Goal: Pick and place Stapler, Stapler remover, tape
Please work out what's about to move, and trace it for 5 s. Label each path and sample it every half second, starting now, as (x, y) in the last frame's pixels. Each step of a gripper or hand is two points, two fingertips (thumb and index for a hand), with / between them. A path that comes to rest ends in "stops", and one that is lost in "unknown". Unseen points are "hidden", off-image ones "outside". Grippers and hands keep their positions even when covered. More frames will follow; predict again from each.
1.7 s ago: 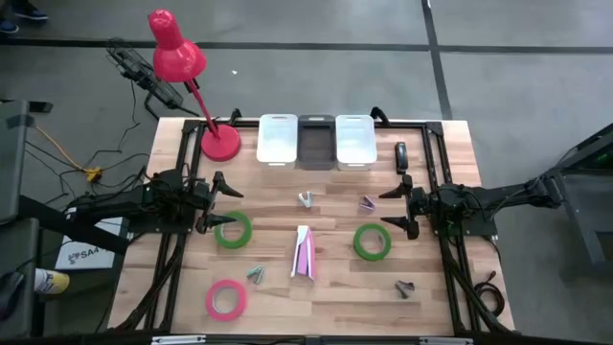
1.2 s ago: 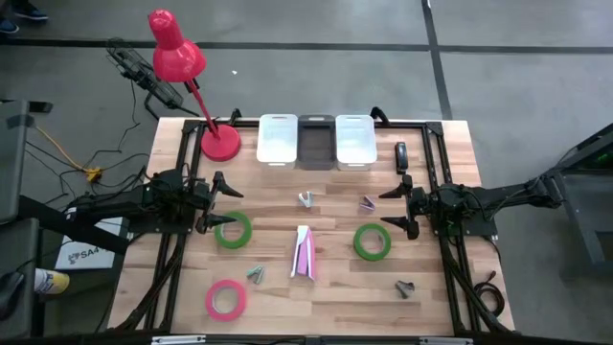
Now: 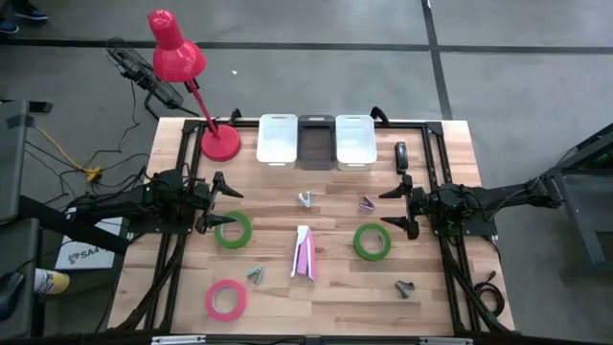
robot's right gripper: (379, 218)/(378, 198) (379, 218)/(378, 198) (379, 218)/(378, 198) (379, 218)/(378, 198) (377, 205)/(381, 183) (377, 199)/(383, 179) (377, 200)/(382, 179) (378, 201)/(381, 184) (383, 189)/(388, 173) (386, 178)/(392, 160) (388, 153)/(401, 143)

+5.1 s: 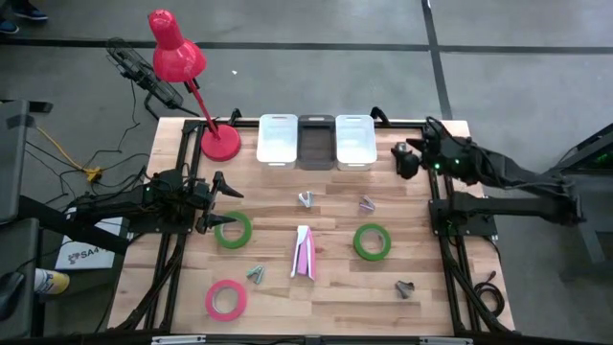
robot's right gripper: (390, 150)/(405, 141) (402, 137)/(420, 134) (399, 142)/(417, 141) (402, 144)/(421, 144) (401, 150)/(421, 149) (394, 163)/(413, 161) (395, 165)/(413, 162) (393, 168)/(411, 167) (394, 170)/(411, 170) (398, 171)/(407, 171) (404, 170)/(411, 170)

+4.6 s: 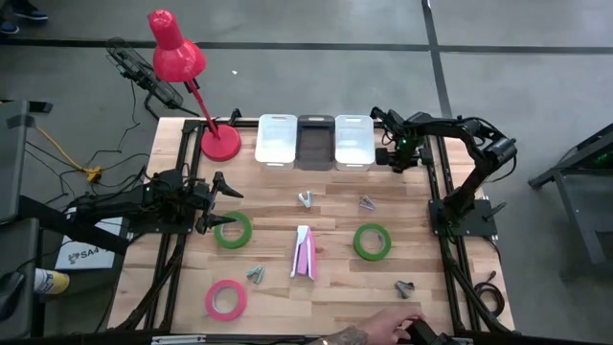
black stapler: (398, 157) (403, 157) (398, 152) (386, 141) (363, 130) (336, 131) (321, 136) (312, 142) (307, 146) stops
human hand: (410, 337)/(425, 319) (415, 342)/(430, 325) (425, 343)/(443, 336) (423, 343)/(440, 338) (385, 343)/(406, 329) (344, 337)/(361, 318) (323, 336)/(338, 315) (316, 338)/(330, 317) (315, 339)/(330, 320) (321, 343)/(338, 328) (333, 343)/(351, 342)
robot's right gripper: (399, 171)/(407, 171) (404, 169)/(411, 169) (396, 166)/(403, 167) (383, 152)/(390, 152) (359, 141)/(365, 141) (329, 141)/(335, 140) (315, 148)/(321, 148) (311, 149)/(317, 150) (306, 150)/(314, 151) (308, 145)/(316, 144) (336, 151)/(343, 146)

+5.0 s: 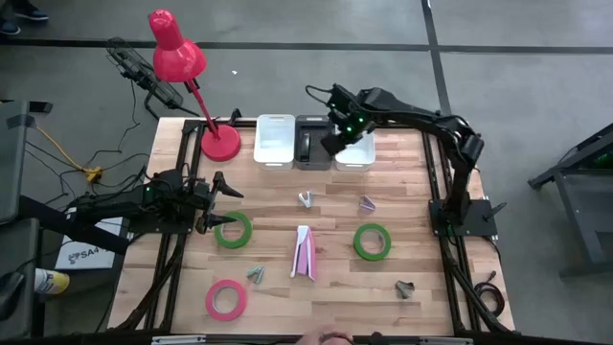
human hand: (333, 343)/(351, 342) outside outside outside outside outside outside outside outside (374, 343)/(393, 338) (370, 343)/(390, 334)
robot's right gripper: (336, 151)/(343, 146) (361, 171)/(370, 160) (362, 200)/(369, 186) (365, 210)/(369, 195) (361, 211)/(366, 196) (361, 209)/(364, 198) (361, 206)/(363, 201) (350, 189)/(352, 185) (354, 154)/(357, 151) stops

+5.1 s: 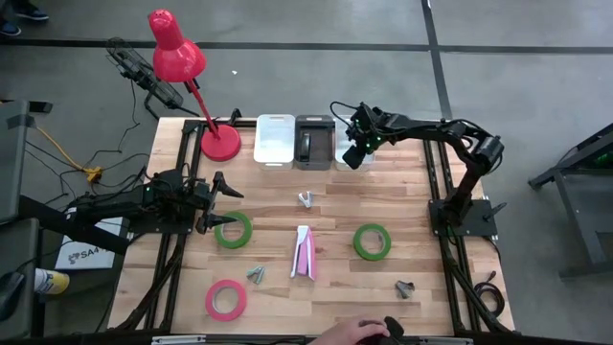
robot's right gripper: (350, 156)/(353, 152) (349, 155)/(354, 152) (348, 154)/(355, 152) (345, 151)/(355, 147) (343, 145)/(352, 141) (347, 151)/(355, 146) (369, 173)/(377, 165) (394, 207)/(402, 197) (409, 237)/(416, 225) (406, 271)/(417, 256) (403, 281)/(415, 266)

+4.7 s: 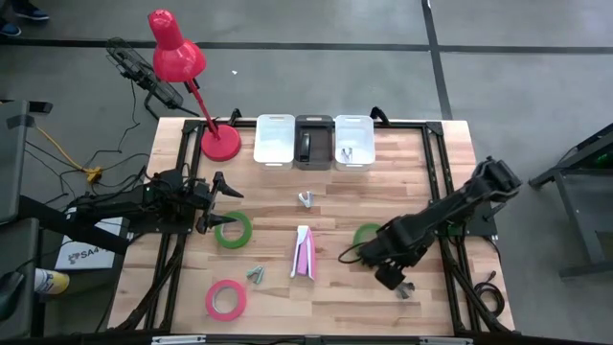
robot's right gripper: (405, 276)/(417, 261) (398, 281)/(411, 267) (397, 291)/(412, 277) (399, 297)/(415, 282) (402, 297)/(415, 282) (405, 298)/(415, 285) (405, 293)/(411, 286) (395, 292)/(399, 288) (362, 261)/(366, 258) (342, 195)/(345, 192) (356, 147)/(359, 143)

